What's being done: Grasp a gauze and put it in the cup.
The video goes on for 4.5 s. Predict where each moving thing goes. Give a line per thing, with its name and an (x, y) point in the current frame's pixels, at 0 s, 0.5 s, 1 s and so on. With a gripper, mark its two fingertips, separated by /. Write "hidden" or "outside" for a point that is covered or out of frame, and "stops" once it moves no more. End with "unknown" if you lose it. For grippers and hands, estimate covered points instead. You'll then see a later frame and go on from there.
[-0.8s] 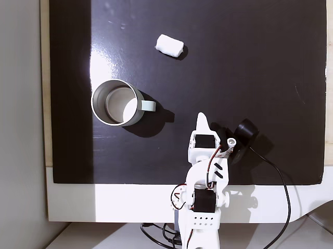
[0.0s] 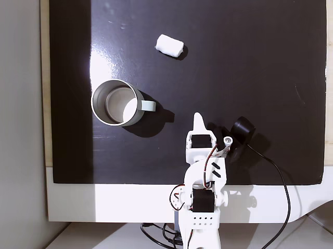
gripper: (200, 113)/(200, 113) (194, 114)/(194, 114) (190, 83)/(190, 83) (173, 63)/(180, 47) (170, 55)/(180, 37) (159, 52)/(169, 33) (162, 55)/(167, 46) (165, 49)/(167, 45) (140, 58)/(141, 54) (111, 99)/(110, 95)

